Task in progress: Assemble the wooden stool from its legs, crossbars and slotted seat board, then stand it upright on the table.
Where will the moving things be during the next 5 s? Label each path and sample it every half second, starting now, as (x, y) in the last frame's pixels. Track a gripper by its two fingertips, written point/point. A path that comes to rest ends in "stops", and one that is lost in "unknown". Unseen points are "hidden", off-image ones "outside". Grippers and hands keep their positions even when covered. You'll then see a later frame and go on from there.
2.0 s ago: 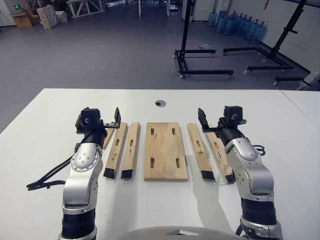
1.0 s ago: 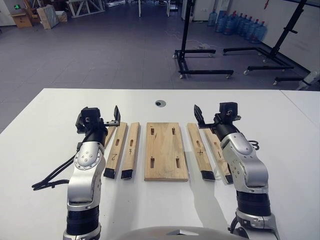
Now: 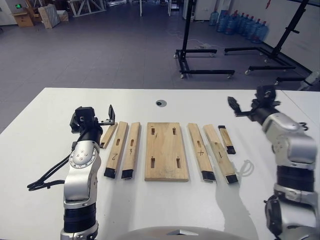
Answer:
short wooden crossbar with black taped ends: (226, 140) (226, 140) (226, 140) (227, 140) (229, 137) (222, 120) (154, 100) (147, 113) (147, 113) (147, 114) (128, 117)
left gripper: (81, 106)/(110, 104) (84, 106)/(114, 106) (85, 107)/(114, 106) (84, 107)/(114, 106) (86, 105)/(115, 103) (103, 99)/(123, 92) (144, 100)/(152, 92) (141, 98)/(150, 90) (142, 99)/(149, 92) (144, 101)/(147, 97) (125, 107)/(127, 103)
right gripper: (229, 97)/(257, 95) (225, 127)/(249, 127) (222, 140)/(242, 137) (224, 145)/(241, 142) (226, 141)/(235, 140) (221, 126)/(229, 124) (156, 110)/(163, 104) (149, 122)/(155, 114) (148, 122)/(155, 114) (146, 123)/(154, 115) (157, 119)/(169, 109)

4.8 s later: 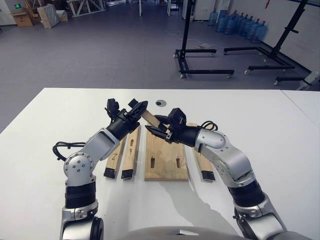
short wooden crossbar with black taped ends: (148, 116) (98, 119) (102, 125) (106, 131) (108, 131) (111, 132) (114, 133) stops
left gripper: (145, 105)/(147, 101) (95, 109)/(98, 106) (99, 115)/(102, 112) (103, 121)/(106, 119) (106, 121)/(109, 119) (110, 121)/(114, 120) (110, 130)/(119, 132) (110, 78)/(125, 81) (111, 84)/(127, 86) (113, 93)/(129, 94) (99, 74)/(115, 76)
right gripper: (145, 126)/(154, 116) (175, 109)/(191, 98) (170, 116)/(186, 107) (165, 124)/(181, 116) (164, 125)/(179, 118) (162, 128)/(177, 121) (161, 129)/(176, 122) (161, 128)/(176, 121) (160, 128)/(175, 121) (160, 128)/(175, 121) (162, 126)/(177, 119)

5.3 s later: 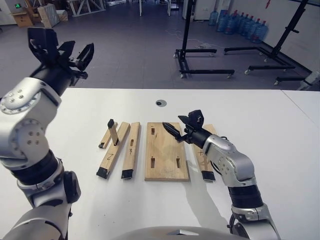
short wooden crossbar with black taped ends: (113, 132) (115, 133) (115, 133) (115, 133) (115, 133) (107, 118) (110, 84) (136, 63) (145, 64) (148, 70) (149, 72)
wooden leg marked 2: (114, 150) (114, 150) (114, 150) (114, 150) (114, 150) (108, 135) (123, 100) (166, 81) (175, 83) (177, 89) (177, 91)
left gripper: (75, 41)/(93, 43) (86, 121)/(105, 127) (96, 150)/(115, 155) (104, 151)/(120, 155) (106, 153)/(118, 156) (101, 141)/(111, 143) (114, 111)/(124, 113) (154, 98)/(162, 98) (161, 101)/(170, 101) (162, 105)/(171, 107) (162, 107)/(171, 108)
right gripper: (162, 122)/(178, 116) (176, 124)/(192, 119) (172, 126)/(188, 120) (169, 125)/(185, 119) (168, 125)/(184, 119) (169, 124)/(185, 118) (186, 90)/(193, 92) (201, 46)/(196, 61) (184, 50)/(181, 71) (179, 52)/(174, 70) (176, 53)/(172, 68)

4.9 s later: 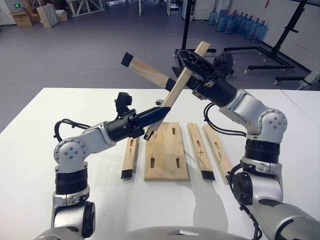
short wooden crossbar with black taped ends: (149, 71) (150, 73) (157, 80) (165, 87) (163, 96) (160, 101) (160, 105) (160, 110) (159, 111) (160, 112) (159, 115)
wooden leg marked 2: (177, 91) (178, 91) (183, 93) (188, 94) (188, 98) (185, 100) (184, 103) (184, 107) (183, 108) (183, 110) (182, 113)
slotted wooden seat board: (165, 152) (165, 152) (165, 152) (165, 152) (165, 152) (165, 152) (165, 152) (165, 152) (165, 152) (163, 154) (158, 159)
left gripper: (162, 107)/(171, 108) (162, 107)/(172, 109) (147, 110)/(158, 111) (131, 113)/(145, 112) (130, 118)/(145, 117) (130, 120)/(146, 119) (132, 121)/(147, 120) (133, 122)/(148, 121) (133, 123)/(149, 122) (134, 124)/(150, 123) (136, 125)/(151, 125)
right gripper: (177, 51)/(172, 68) (175, 60)/(172, 67) (176, 70)/(177, 74) (177, 80)/(183, 80) (176, 89)/(178, 83) (172, 95)/(174, 86) (171, 100)/(172, 90) (171, 105)/(171, 95) (170, 106)/(171, 97) (171, 108)/(172, 99) (170, 113)/(171, 104)

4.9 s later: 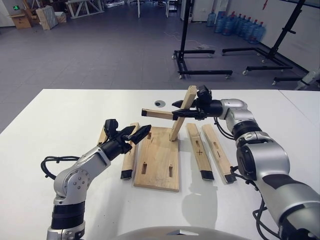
wooden leg marked 2: (183, 113) (178, 113) (177, 113) (177, 114) (177, 115) (177, 115) (181, 112) stops
slotted wooden seat board: (158, 159) (154, 159) (154, 159) (154, 159) (150, 160) (147, 159) (153, 155) stops
left gripper: (135, 125)/(151, 125) (137, 125)/(152, 125) (137, 125)/(152, 125) (137, 126)/(152, 126) (138, 126)/(154, 126) (139, 127)/(155, 127) (133, 122)/(149, 121) (113, 106)/(128, 103) (74, 101)/(90, 91) (78, 103)/(95, 93) (79, 106)/(97, 96)
right gripper: (171, 113)/(172, 104) (166, 113)/(166, 104) (165, 113)/(166, 105) (165, 116)/(166, 108) (164, 131)/(166, 123) (164, 144)/(166, 134) (179, 137)/(183, 126) (196, 123)/(206, 114) (210, 145)/(228, 142) (213, 157)/(229, 152) (220, 158)/(230, 155)

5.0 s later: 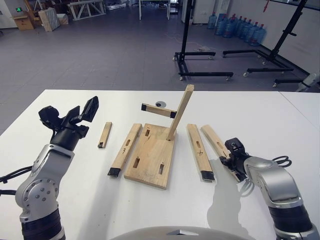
slotted wooden seat board: (153, 155) (153, 155) (153, 155) (153, 155) (153, 155) (153, 155) (153, 155) (153, 155) (153, 155) (155, 155) (165, 154)
wooden leg marked 1: (223, 153) (217, 87) (200, 61) (167, 95) (152, 109) (150, 110) (140, 111) (120, 102) (116, 98) (116, 97) (119, 101)
left gripper: (79, 106)/(97, 96) (97, 95)/(110, 89) (118, 89)/(127, 83) (146, 89)/(149, 79) (158, 87)/(158, 78) (157, 88)/(157, 81) (145, 90)/(149, 86) (128, 86)/(134, 86) (123, 82)/(131, 85) (122, 82)/(131, 85) (124, 85)/(133, 89)
right gripper: (220, 158)/(230, 155) (216, 108)/(224, 102) (202, 89)/(208, 82) (173, 118)/(178, 109) (159, 130)/(164, 120) (157, 130)/(162, 121) (171, 125)/(175, 112) (178, 153)/(177, 129) (154, 166)/(155, 140) (152, 172)/(148, 147) (170, 174)/(159, 149)

